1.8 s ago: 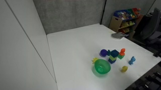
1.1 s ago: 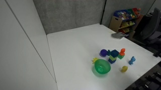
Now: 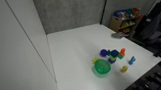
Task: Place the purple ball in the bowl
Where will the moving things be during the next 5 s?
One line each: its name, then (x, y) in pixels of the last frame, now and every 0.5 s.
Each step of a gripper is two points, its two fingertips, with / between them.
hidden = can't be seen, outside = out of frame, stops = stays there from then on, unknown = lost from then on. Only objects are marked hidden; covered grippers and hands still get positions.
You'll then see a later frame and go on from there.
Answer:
purple ball: (104, 53) (104, 53) (104, 53) (104, 53) (104, 53) (104, 53) (104, 53) (104, 53) (104, 53) (104, 52) (104, 49)
gripper: (151, 22)/(146, 26) (131, 28)/(126, 31) (121, 35)/(115, 37) (116, 39)/(110, 41) (112, 42)/(106, 44) (111, 45)/(105, 47) (110, 48)/(104, 50) (109, 49)/(104, 51) (109, 51)/(103, 54) (107, 52)/(103, 54) (106, 49)/(103, 50)

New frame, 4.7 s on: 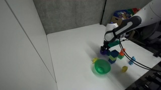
purple ball: (103, 51) (105, 47) (106, 43) (108, 44) (107, 50) (107, 58) (105, 65) (102, 67) stops
gripper: (107, 51)/(103, 53) (107, 46)/(103, 47) (109, 42)/(105, 44) (112, 44)/(108, 45) (111, 49)/(108, 52) (111, 58)/(109, 62) (109, 63)/(107, 67) (108, 62)/(106, 68) (110, 58)/(106, 63) (114, 50)/(108, 54) (117, 42)/(111, 44)

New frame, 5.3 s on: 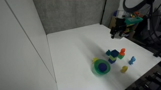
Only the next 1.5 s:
gripper: (120, 36)/(113, 39) (126, 28)/(118, 29) (135, 21)/(127, 23) (143, 19)/(134, 21)

